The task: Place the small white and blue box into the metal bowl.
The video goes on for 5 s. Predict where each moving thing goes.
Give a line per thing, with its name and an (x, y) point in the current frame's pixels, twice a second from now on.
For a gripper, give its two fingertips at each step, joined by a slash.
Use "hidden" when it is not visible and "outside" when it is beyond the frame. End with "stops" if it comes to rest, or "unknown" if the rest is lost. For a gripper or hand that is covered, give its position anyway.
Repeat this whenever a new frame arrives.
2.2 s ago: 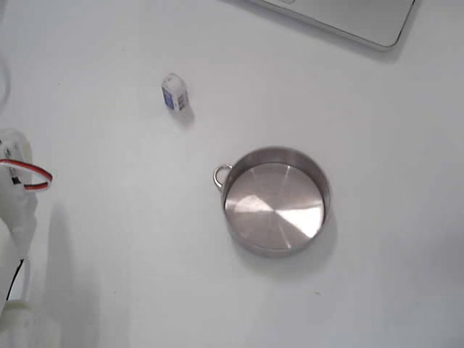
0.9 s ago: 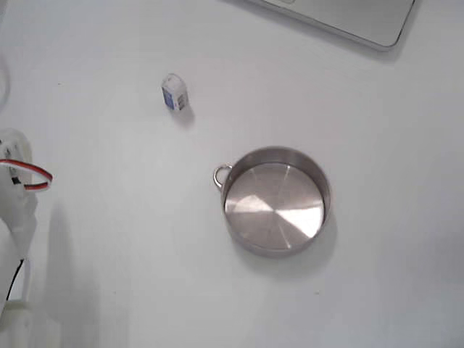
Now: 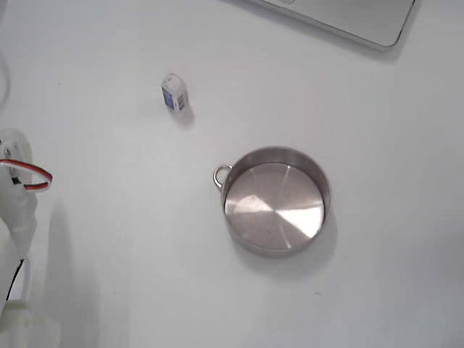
white robot gripper: outside outside outside outside outside (79, 67)/(86, 70) (146, 74)/(151, 78) (149, 83)/(153, 87) (149, 108)/(170, 114) (148, 111)/(213, 133) (149, 88)/(215, 108)

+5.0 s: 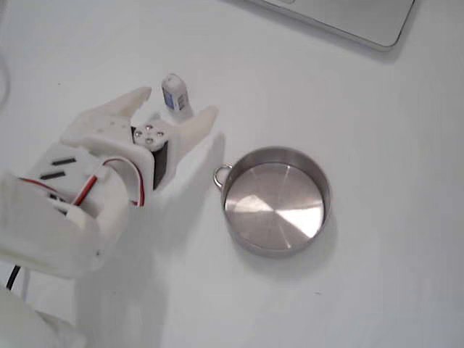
small white and blue box: (175, 92) (175, 92) (175, 92) (177, 90) (179, 87) (189, 96) (231, 152) (257, 194) (256, 205) stops
white robot gripper: (149, 88)/(215, 108) (156, 74)/(221, 94) (160, 72)/(224, 92) (167, 68)/(217, 85) (176, 64)/(208, 76) (194, 70)/(213, 79) (245, 117)/(272, 135) (240, 111)/(263, 126) (186, 59)/(194, 62) outside outside

